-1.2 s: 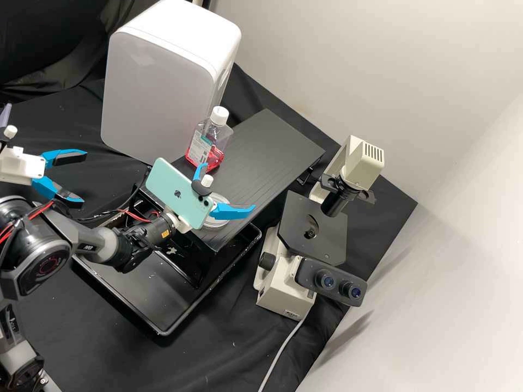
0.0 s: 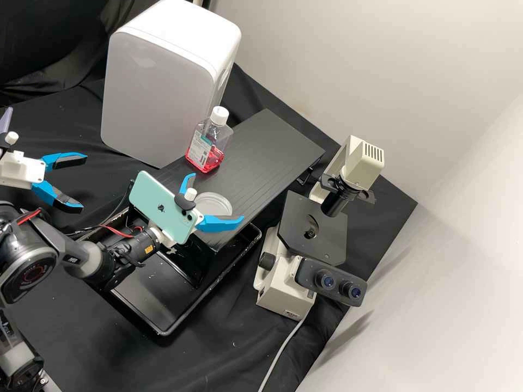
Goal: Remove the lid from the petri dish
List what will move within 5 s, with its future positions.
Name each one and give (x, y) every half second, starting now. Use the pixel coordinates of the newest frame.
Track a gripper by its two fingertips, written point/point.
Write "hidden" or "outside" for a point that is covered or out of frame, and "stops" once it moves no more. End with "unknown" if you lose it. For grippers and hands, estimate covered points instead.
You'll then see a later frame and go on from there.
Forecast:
right gripper: (195, 173)/(244, 217) (192, 179)/(240, 223) (192, 183)/(239, 227) (194, 185)/(240, 229) (194, 184)/(241, 229) (199, 186)/(239, 226) (201, 188)/(238, 224) (203, 189)/(237, 222) (205, 189)/(236, 221) (205, 186)/(236, 217) (205, 182)/(237, 213)

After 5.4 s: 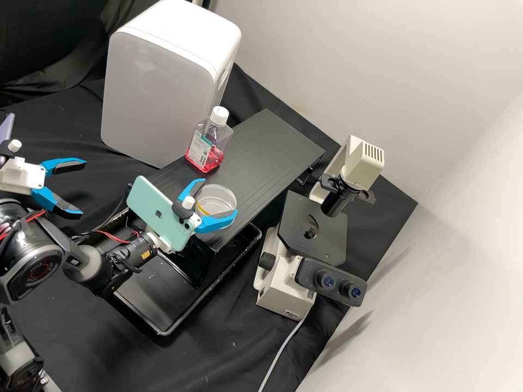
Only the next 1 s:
clear petri dish lid: (217, 202) (192, 180) (190, 185)
right gripper: (205, 180)/(237, 211) (177, 161)/(213, 187) (175, 166)/(211, 191)

